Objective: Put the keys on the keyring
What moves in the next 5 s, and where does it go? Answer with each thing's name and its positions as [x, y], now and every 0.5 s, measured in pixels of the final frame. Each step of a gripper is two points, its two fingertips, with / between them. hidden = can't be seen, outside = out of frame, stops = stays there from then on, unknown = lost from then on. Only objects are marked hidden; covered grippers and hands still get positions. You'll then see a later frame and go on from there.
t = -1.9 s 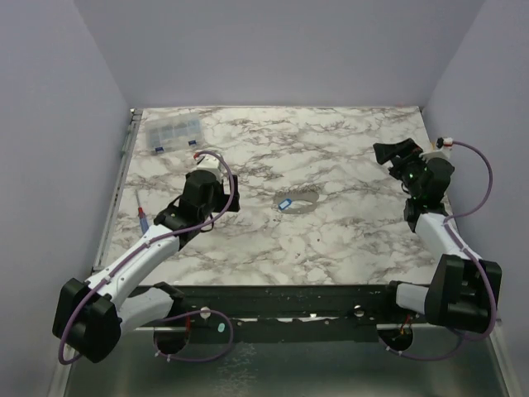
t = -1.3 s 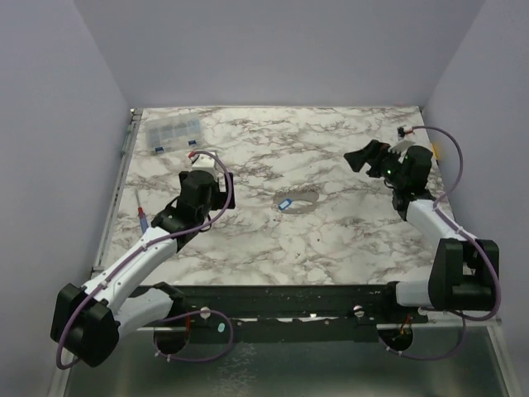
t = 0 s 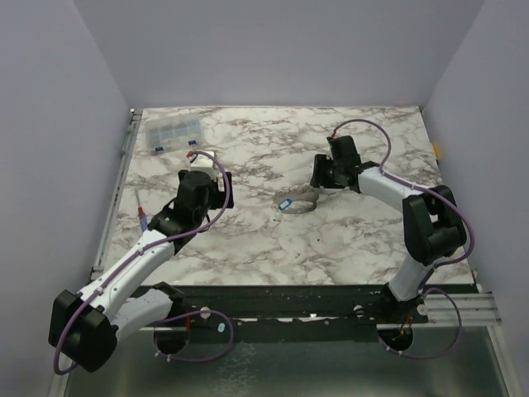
metal keyring holder plate: [297, 200] [297, 200] [296, 200] [296, 200] [295, 201] [295, 202] [294, 202] [294, 203] [293, 203] [292, 202] [296, 188]
robot's left gripper: [203, 187]/[230, 189] [204, 186]/[231, 188] [204, 186]/[231, 188] [204, 187]/[231, 189] [205, 188]/[231, 190] [206, 188]/[232, 190] [215, 188]/[240, 190] [218, 186]/[243, 190] stops
robot's right gripper: [311, 183]/[325, 184] [319, 190]/[329, 188] [318, 188]/[327, 186] [314, 186]/[323, 183] [312, 187]/[320, 185] [312, 186]/[312, 186] [316, 182]/[316, 182] [310, 194]/[317, 192] [309, 193]/[314, 192] [311, 192]/[311, 192] [313, 181]/[313, 181]

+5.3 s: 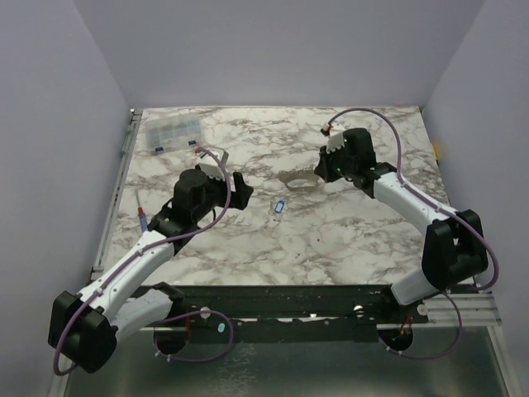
metal keyring holder plate: [299, 179] [287, 175] [289, 187] [290, 197] [288, 204] [294, 203] [304, 196] [289, 208] [288, 212] stops
robot's left gripper: [229, 181]/[253, 188] [246, 162]/[267, 174] [269, 169]/[284, 191] [281, 173]/[289, 190] [291, 181]/[295, 193] [298, 188]/[298, 188] [296, 186]/[296, 186] [294, 186]/[294, 186] [291, 189]/[291, 189] stops
robot's right gripper: [315, 171]/[315, 171] [304, 162]/[304, 162] [307, 172]/[307, 172] [300, 183]/[300, 183] [299, 187]/[299, 187] [301, 189]/[301, 189] [306, 197]/[312, 181] [307, 197]/[313, 182] [303, 193]/[307, 182] [299, 192]/[302, 183] [298, 192]/[300, 185]

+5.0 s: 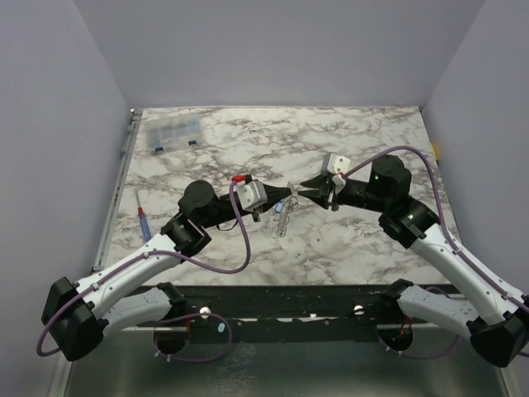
metal keyring holder plate: [285, 213] [286, 204] [293, 201] [293, 207] [293, 206] [293, 205] [290, 206] [292, 231] [298, 253] [303, 256] [303, 256]
robot's left gripper: [291, 191]/[291, 191] [291, 191]/[291, 191] [291, 191]/[291, 191] [290, 191]/[290, 191] [285, 191]/[288, 200] [278, 183]/[285, 201] [291, 186]/[293, 192] [290, 188]/[290, 188] [283, 188]/[284, 189] [253, 198]/[270, 210] [259, 235]/[275, 241]
robot's right gripper: [297, 192]/[299, 185] [296, 191]/[297, 186] [296, 190]/[296, 189] [296, 189]/[296, 189] [295, 189]/[295, 189] [297, 191]/[297, 191] [298, 191]/[298, 191] [300, 190]/[300, 190] [302, 186]/[302, 186] [307, 211]/[325, 206] [314, 237]/[334, 240]

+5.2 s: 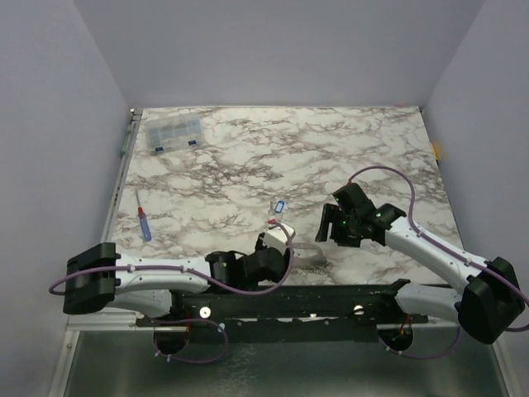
robot's left gripper: [275, 254]/[288, 263] [278, 265]/[284, 275] [286, 271]/[288, 279] [289, 270]/[290, 275] [288, 270]/[290, 274] [292, 271]/[292, 271] [291, 258]/[291, 258] [278, 247]/[290, 260] [274, 254]/[289, 258] [269, 260]/[282, 257] [278, 257]/[289, 252]
robot's right gripper: [317, 238]/[338, 243] [317, 236]/[337, 241] [316, 231]/[334, 236] [316, 233]/[334, 236] [316, 233]/[334, 236] [317, 234]/[335, 237] [316, 223]/[333, 224] [311, 229]/[330, 230] [306, 241]/[323, 244] [310, 256]/[327, 261] [309, 258]/[324, 262]

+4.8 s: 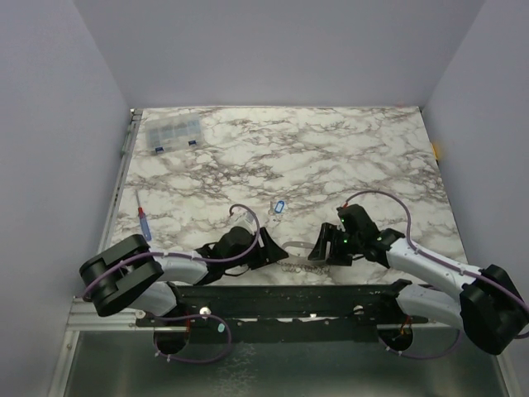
metal keyring holder plate: [301, 256] [297, 252] [293, 250] [291, 250] [291, 250] [291, 250] [291, 249] [292, 245] [295, 242] [299, 253] [300, 262]
robot's left gripper: [275, 259]/[288, 254] [278, 259]/[288, 253] [273, 258]/[280, 254] [267, 254]/[275, 252] [261, 237]/[271, 237] [253, 238]/[264, 240] [252, 239]/[263, 240] [253, 239]/[262, 240] [261, 233]/[269, 236] [266, 215]/[277, 223] [266, 201]/[281, 213]
robot's right gripper: [309, 257]/[325, 262] [308, 257]/[320, 261] [311, 259]/[316, 260] [311, 255]/[314, 256] [314, 264]/[323, 267] [314, 266]/[319, 268] [315, 266]/[317, 267] [316, 264]/[316, 264] [310, 239]/[310, 239] [304, 221]/[304, 221] [307, 233]/[318, 235]

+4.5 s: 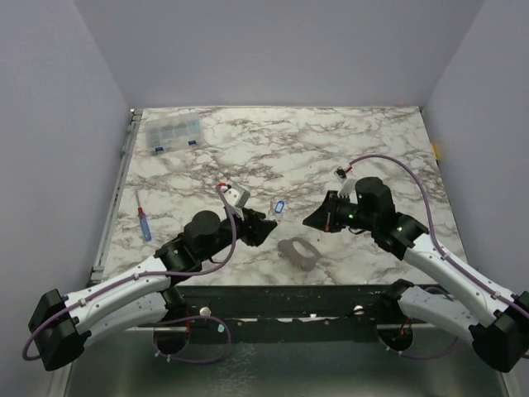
metal keyring holder plate: [299, 253] [300, 262] [301, 270] [301, 267] [294, 252] [289, 243] [286, 238] stops
robot's left gripper: [266, 215]/[277, 222] [266, 201]/[280, 213] [271, 229]/[283, 237] [297, 238]/[305, 252] [292, 231]/[299, 241] [271, 212]/[282, 221] [255, 190]/[281, 206] [229, 201]/[255, 216] stops
robot's right gripper: [304, 221]/[304, 221] [307, 234]/[318, 236] [322, 263]/[337, 269] [329, 234]/[344, 241] [332, 231]/[348, 237] [329, 229]/[344, 234] [309, 239]/[323, 243] [299, 252]/[313, 256] [299, 251]/[308, 253] stops

